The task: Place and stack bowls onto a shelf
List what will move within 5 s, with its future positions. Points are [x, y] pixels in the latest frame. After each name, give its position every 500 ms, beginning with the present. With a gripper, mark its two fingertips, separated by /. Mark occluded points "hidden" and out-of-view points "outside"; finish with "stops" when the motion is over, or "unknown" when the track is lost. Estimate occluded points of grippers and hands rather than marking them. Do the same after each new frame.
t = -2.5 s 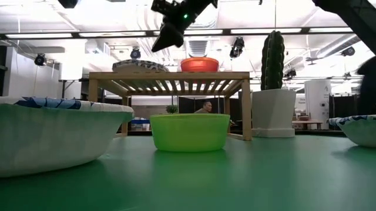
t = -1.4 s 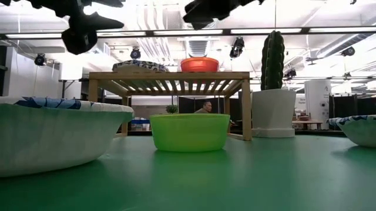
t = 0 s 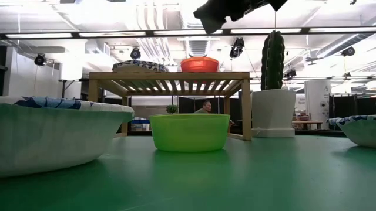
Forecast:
green plastic bowl: [190, 132] [190, 132] [190, 132] [190, 132] [190, 132] [190, 132] [190, 132] [186, 132] [172, 54] [187, 37] [201, 43]
robot's left gripper: outside outside [32, 28]/[23, 16] [87, 2]/outside outside outside outside outside outside stops
robot's right gripper: [202, 6]/[200, 8] outside outside outside [213, 13]/[207, 23] [205, 28]/[201, 36] [211, 77]/[206, 81] [202, 110]/[201, 111] [193, 38]/[193, 38] [190, 2]/[190, 2] [201, 34]/[201, 34]

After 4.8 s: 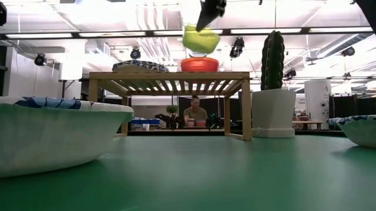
green plastic bowl: [201, 39] [202, 49] [201, 53] [200, 54] [200, 54] [201, 54] [201, 59] stops
robot's left gripper: outside outside outside outside outside outside outside outside outside [109, 22]/[108, 12] [49, 67]/[41, 65]
robot's right gripper: [199, 29]/[199, 29] [202, 40]/[202, 40] [199, 41]/[200, 42] [195, 38]/[196, 41] [189, 34]/[190, 36] [189, 38]/[189, 38] [187, 46]/[187, 46] [175, 25]/[175, 25] [198, 5]/[198, 5] outside outside

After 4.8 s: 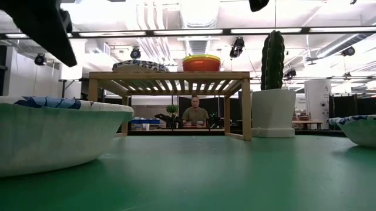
blue-patterned paper bowl: [44, 134] [44, 134] [44, 134] [40, 133] [34, 133] [100, 65] [138, 36] [137, 56] [138, 60] [139, 64] [139, 65]
robot's left gripper: [71, 64]/[69, 60] [21, 92]/[8, 90] [58, 99]/[45, 95] [50, 132]/[35, 132] [43, 125]/[43, 125] [117, 20]/[117, 20] [125, 33]/[125, 33] [125, 54]/[125, 54] [123, 56]/[126, 55] [122, 43]/[126, 41] [118, 54]/[118, 54]
robot's right gripper: outside outside outside outside outside outside outside [241, 3]/[241, 3] stops

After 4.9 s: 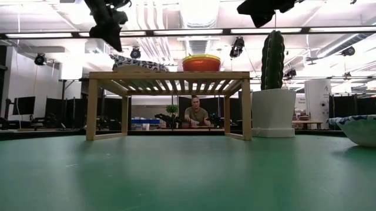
robot's left gripper: [120, 51]/[120, 51] [117, 58]/[117, 58] [116, 60]/[116, 60] [117, 63]/[117, 63] [123, 57]/[123, 57] [137, 17]/[137, 17] outside outside outside outside outside
robot's right gripper: [241, 4]/[241, 4] [241, 4]/[241, 4] [241, 4]/[241, 4] [241, 4]/[241, 4] [241, 4]/[241, 4] [233, 7]/[233, 7] outside [272, 22]/[272, 22] [347, 41]/[349, 44] [362, 91]/[365, 91] [369, 110]/[372, 108]

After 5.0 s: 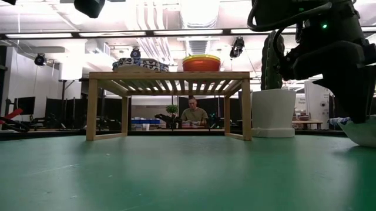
blue-patterned paper bowl: [364, 130] [358, 122] [226, 37] [157, 5] [154, 29] [145, 55] [142, 63] stops
robot's left gripper: outside outside outside outside outside outside outside outside outside [45, 31]/[45, 31] outside
robot's right gripper: [369, 110]/[372, 108] outside outside outside [166, 12]/[166, 12] [156, 39]/[157, 38] [158, 22]/[159, 23] [161, 17]/[160, 19] [205, 16]/[203, 17] outside outside

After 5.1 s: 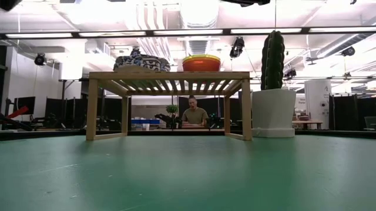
yellow plastic bowl: hidden hidden hidden hidden hidden [120, 7] [187, 27] [203, 34] [199, 44] [200, 48] [201, 52]
robot's left gripper: outside outside outside outside outside outside [177, 16]/[177, 16] [198, 25]/[198, 25] [196, 36]/[196, 36] [196, 37]/[196, 37] [183, 15]/[183, 12]

